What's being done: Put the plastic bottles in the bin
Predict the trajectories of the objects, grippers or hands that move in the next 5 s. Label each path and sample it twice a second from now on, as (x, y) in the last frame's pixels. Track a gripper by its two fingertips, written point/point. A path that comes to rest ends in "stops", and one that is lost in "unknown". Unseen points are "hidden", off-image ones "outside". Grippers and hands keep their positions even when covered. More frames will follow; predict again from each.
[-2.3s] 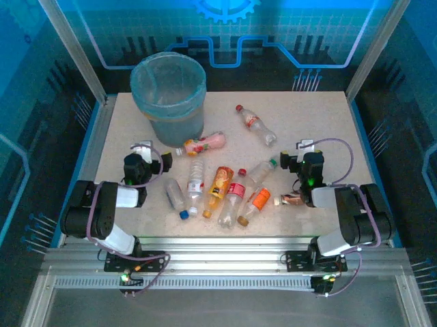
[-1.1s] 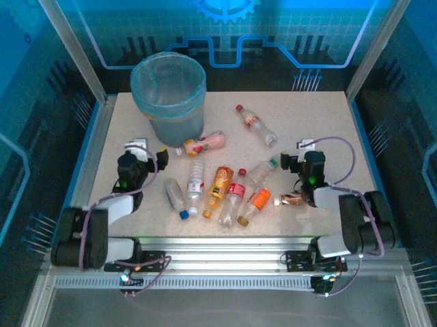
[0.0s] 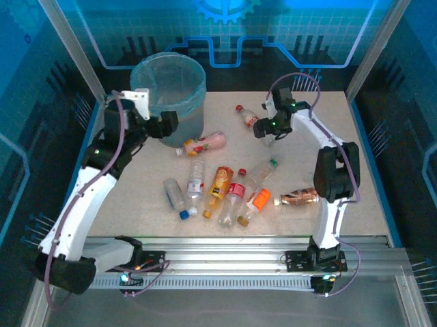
clear cola bottle with red cap: (257, 127) (257, 127) (258, 127) (259, 121) (256, 123) (252, 127) (239, 134) (226, 116) (213, 97) (199, 89) (183, 85)
robot's left gripper: (150, 112)/(173, 113) (189, 111)/(210, 114) (202, 115)/(221, 118) (202, 113)/(221, 116) (205, 89)/(224, 93) (204, 87)/(219, 86) (217, 95)/(226, 94) (219, 99)/(223, 98) (202, 78)/(205, 78) (125, 32)/(131, 29) (133, 46)/(138, 44)
robot's right gripper: (258, 133)/(276, 130) (258, 137)/(275, 132) (259, 142)/(272, 137) (264, 143)/(275, 139) (258, 152)/(270, 147) (253, 156)/(264, 149) (241, 160)/(251, 152) (240, 157)/(250, 150) (234, 145)/(254, 133) (230, 138)/(251, 125) (229, 139)/(250, 127)

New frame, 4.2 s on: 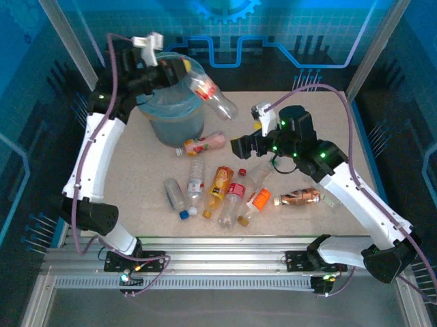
clear cola bottle with red cap: (210, 93) (194, 88) (177, 83) (172, 95) (169, 104) stops
robot's left gripper: (184, 66)/(188, 65) (115, 30)/(120, 27) (144, 54)/(150, 53) (168, 82)/(173, 83) (162, 84)/(180, 84) (140, 53)/(163, 53) (171, 73)/(194, 82) (201, 125)/(219, 135) (186, 140)/(207, 151) (157, 133)/(182, 138) (156, 137)/(180, 141)
robot's right gripper: (233, 140)/(254, 127) (230, 138)/(252, 125) (228, 140)/(250, 129) (227, 143)/(249, 131) (228, 145)/(251, 134) (239, 143)/(264, 134) (278, 160)/(304, 161) (263, 177)/(283, 173) (243, 203)/(244, 180) (225, 188)/(245, 180) (218, 204)/(240, 204)

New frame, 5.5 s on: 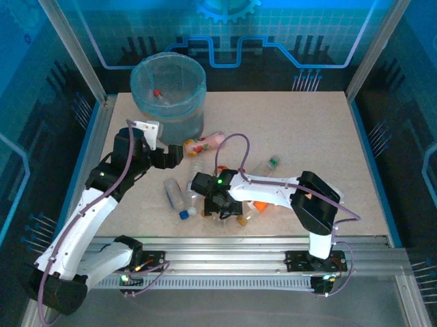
clear cola bottle with red cap: (231, 199) (230, 197) (231, 194) (230, 183) (228, 170) (228, 166) (225, 158) (222, 150) (202, 114) (175, 75) (172, 83)
robot's left gripper: (155, 143)/(179, 147) (156, 145)/(180, 150) (156, 146)/(180, 150) (155, 138)/(180, 142) (184, 123)/(201, 125) (214, 129)/(221, 131) (215, 134)/(220, 136) (214, 129)/(216, 130) (175, 64)/(180, 64) (140, 34)/(147, 33) (156, 54)/(162, 54)
robot's right gripper: (214, 211)/(234, 211) (214, 211)/(233, 211) (219, 212)/(234, 213) (224, 202)/(239, 203) (227, 193)/(240, 188) (227, 194)/(238, 185) (225, 196)/(235, 187) (225, 193)/(245, 178) (220, 146)/(249, 129) (211, 116)/(240, 106) (210, 115)/(236, 108)

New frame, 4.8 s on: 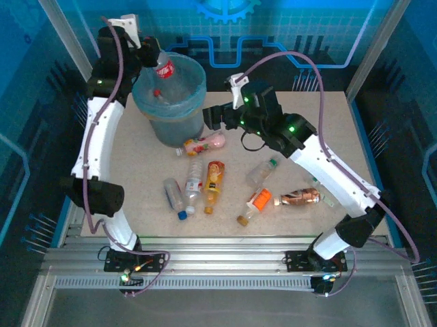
clear cola bottle with red cap: (169, 75) (176, 91) (177, 94) (178, 97) stops
robot's left gripper: (146, 43)/(153, 42) (164, 68)/(170, 67) (170, 77)/(177, 76) (167, 78)/(181, 78) (154, 60)/(175, 60) (165, 79)/(188, 87) (181, 136)/(199, 147) (168, 152)/(189, 159) (158, 161)/(181, 166) (155, 161)/(177, 164) (154, 161)/(177, 164)
robot's right gripper: (208, 111)/(235, 102) (211, 117)/(237, 112) (206, 123)/(231, 119) (207, 124)/(231, 120) (212, 121)/(238, 118) (253, 133)/(282, 131) (263, 161)/(287, 152) (228, 188)/(227, 160) (223, 186)/(211, 166) (216, 185)/(205, 169) (221, 190)/(209, 174)

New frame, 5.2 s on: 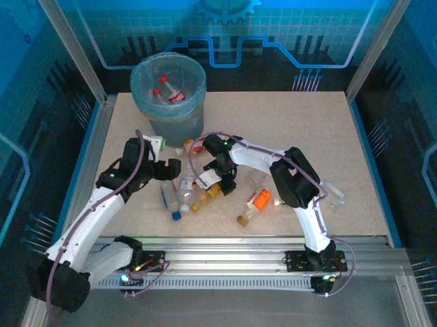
juice bottle with yellow-orange label: (212, 188) (215, 188) (218, 165) (218, 155) (218, 153) (219, 151) (219, 146) (218, 143) (218, 143) (217, 140) (187, 84)
robot's left gripper: (154, 161)/(177, 164) (154, 156)/(176, 159) (167, 144)/(185, 149) (187, 137)/(195, 138) (193, 136)/(197, 137) (194, 133)/(197, 133) (195, 123)/(198, 122) (196, 120)/(201, 119) (197, 119)/(201, 119) (198, 120)/(201, 120) (168, 73)/(173, 72)
robot's right gripper: (223, 192)/(211, 177) (225, 189)/(217, 178) (227, 178)/(225, 163) (220, 168)/(223, 154) (220, 165)/(224, 151) (219, 164)/(224, 151) (217, 159)/(222, 145) (217, 158)/(222, 145) (217, 159)/(221, 146) (216, 159)/(221, 146) (222, 154)/(235, 129)

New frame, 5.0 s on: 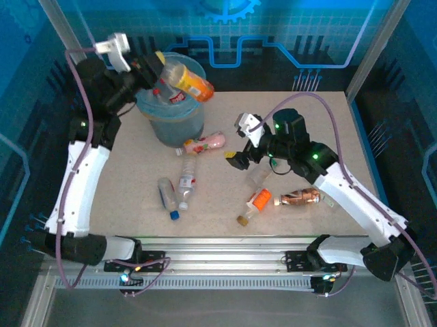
juice bottle with yellow-orange label: (185, 80) (170, 67) (173, 89) (176, 96) (181, 98) (186, 99) stops
robot's left gripper: (156, 57)/(161, 55) (145, 41)/(152, 39) (160, 68)/(166, 67) (171, 86)/(176, 85) (175, 87)/(178, 87) (174, 82)/(178, 82) (148, 66)/(160, 66) (178, 128)/(190, 136) (187, 154)/(198, 170) (140, 152)/(164, 151) (134, 158)/(155, 148)
robot's right gripper: (227, 152)/(241, 127) (229, 156)/(244, 130) (211, 166)/(224, 139) (210, 167)/(223, 141) (211, 166)/(223, 140) (210, 166)/(222, 140) (210, 156)/(228, 134) (271, 147)/(297, 143) (249, 196)/(254, 166) (211, 184)/(201, 158) (186, 187)/(172, 166)

